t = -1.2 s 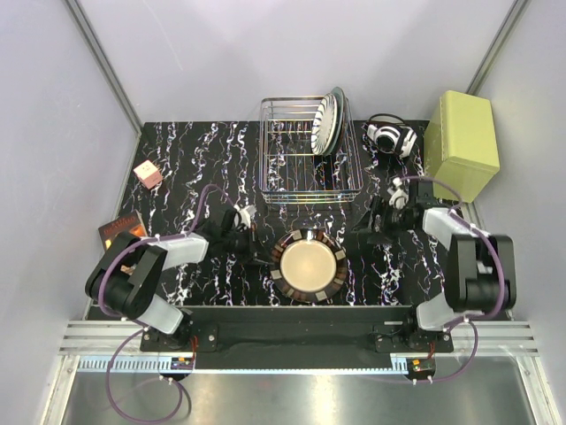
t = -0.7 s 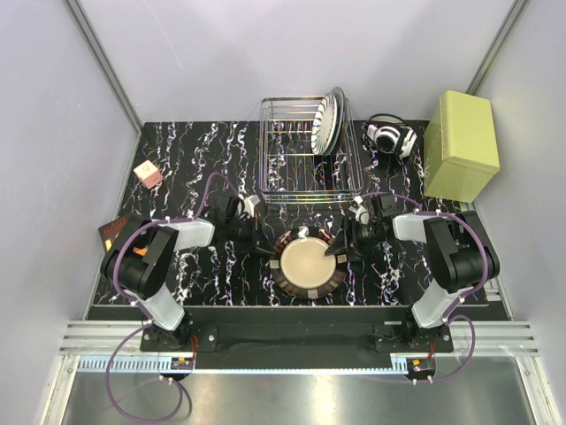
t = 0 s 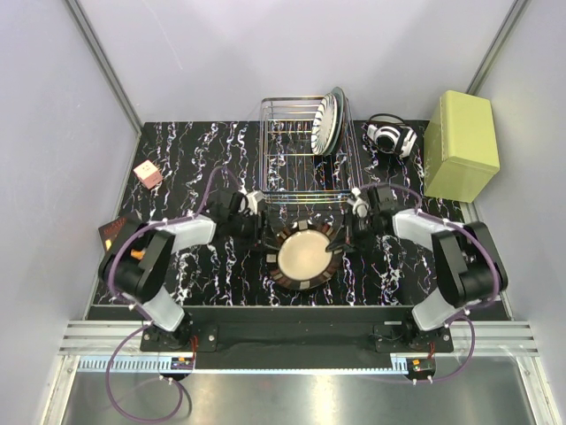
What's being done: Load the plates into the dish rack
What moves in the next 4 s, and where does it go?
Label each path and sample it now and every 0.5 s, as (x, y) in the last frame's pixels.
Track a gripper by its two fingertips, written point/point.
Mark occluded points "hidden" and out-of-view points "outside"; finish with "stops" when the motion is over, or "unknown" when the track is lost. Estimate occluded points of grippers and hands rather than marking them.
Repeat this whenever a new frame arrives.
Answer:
cream plate with dark patterned rim: (305, 255) (310, 196) (313, 132) (315, 109) hidden hidden (315, 120) stops
robot's left gripper: (266, 247)/(279, 245) (218, 217)/(243, 223) (208, 214)/(234, 219) (206, 220)/(233, 225) (205, 222)/(232, 227) (206, 222)/(232, 226) (203, 224)/(230, 228) (190, 218)/(219, 221) (179, 203)/(210, 204)
robot's right gripper: (328, 250)/(328, 250) (337, 194)/(337, 194) (333, 131)/(333, 131) (332, 99)/(332, 99) (327, 107)/(327, 107) (324, 111)/(324, 111) (314, 119)/(325, 118) (313, 120)/(339, 115) (350, 146)/(381, 135)

